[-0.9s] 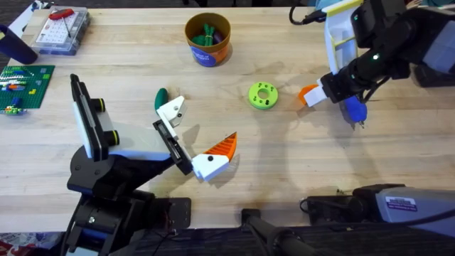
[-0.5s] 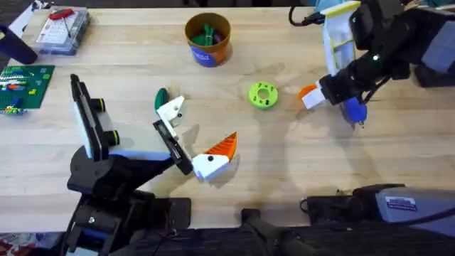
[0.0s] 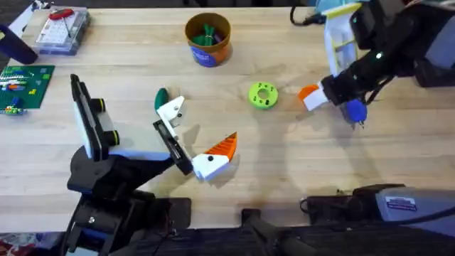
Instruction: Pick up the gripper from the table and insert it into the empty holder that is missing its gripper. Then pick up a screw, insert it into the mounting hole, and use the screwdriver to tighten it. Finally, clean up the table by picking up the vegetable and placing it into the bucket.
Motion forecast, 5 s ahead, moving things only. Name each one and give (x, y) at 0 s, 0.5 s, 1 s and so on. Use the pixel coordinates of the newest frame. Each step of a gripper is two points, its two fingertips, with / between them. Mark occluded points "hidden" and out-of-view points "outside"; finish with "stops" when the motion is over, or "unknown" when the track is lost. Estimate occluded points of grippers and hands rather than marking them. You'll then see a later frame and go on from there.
orange gripper finger: (306, 96) (306, 96) (306, 96) (306, 96) (306, 96) (310, 75) (308, 45) (298, 38) (286, 45) (274, 55) (257, 65)
robot's right gripper: (312, 107)/(329, 100) (312, 94)/(329, 88) (304, 100)/(320, 93) (305, 97)/(321, 90) (314, 95)/(314, 95) (315, 81)/(315, 81) (319, 41)/(319, 41) (316, 31)/(316, 31) (287, 55)/(287, 55) (280, 59)/(280, 59) (270, 64)/(270, 64)

